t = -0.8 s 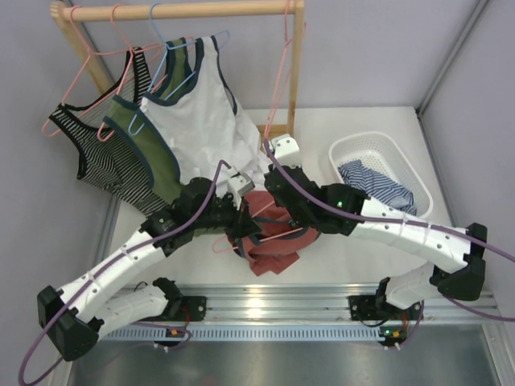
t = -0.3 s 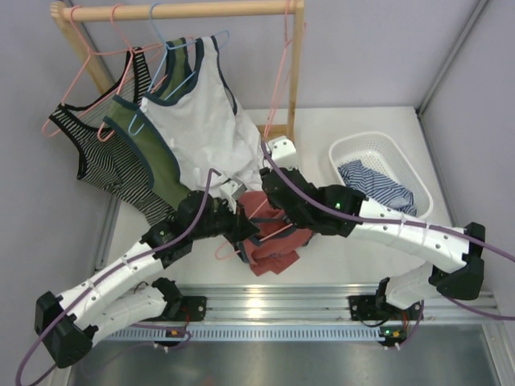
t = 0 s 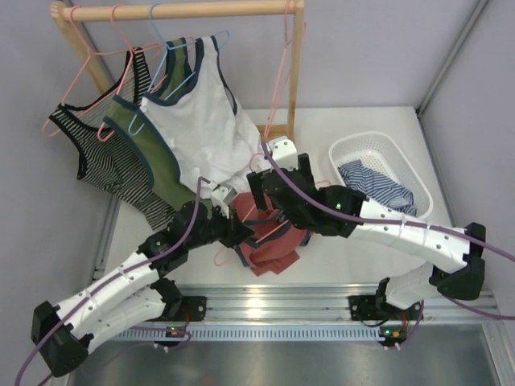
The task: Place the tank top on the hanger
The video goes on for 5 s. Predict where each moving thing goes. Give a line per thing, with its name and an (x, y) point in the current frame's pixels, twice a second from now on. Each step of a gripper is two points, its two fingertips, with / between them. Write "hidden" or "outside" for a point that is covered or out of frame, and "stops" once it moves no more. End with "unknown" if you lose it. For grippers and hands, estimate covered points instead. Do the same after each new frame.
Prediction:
red tank top with navy trim: (273, 229) (271, 224) (260, 205) (246, 185) (239, 170) (238, 154) (238, 156) (237, 160) (237, 163) (234, 162) (233, 161)
pink wire hanger: (262, 214) (247, 206) (222, 172) (203, 131) (195, 92) (193, 66) (200, 65) (203, 70) (206, 73) (200, 73) (196, 73)
robot's left gripper: (253, 230)/(254, 231) (243, 225)/(244, 225) (219, 198)/(220, 198) (199, 160)/(201, 160) (193, 121)/(194, 121) (185, 92)/(186, 92) (190, 91)/(191, 91) (197, 93)/(198, 93) (198, 100)/(201, 100) (169, 103)/(192, 103) (213, 160)/(230, 163)
robot's right gripper: (259, 188)/(291, 176) (282, 170)/(319, 162) (297, 166)/(335, 160) (304, 163)/(343, 158) (304, 164)/(343, 159) (304, 164)/(343, 159) (303, 165)/(342, 159) (303, 165)/(341, 160) (300, 168)/(338, 162) (288, 176)/(324, 168) (287, 197)/(320, 187)

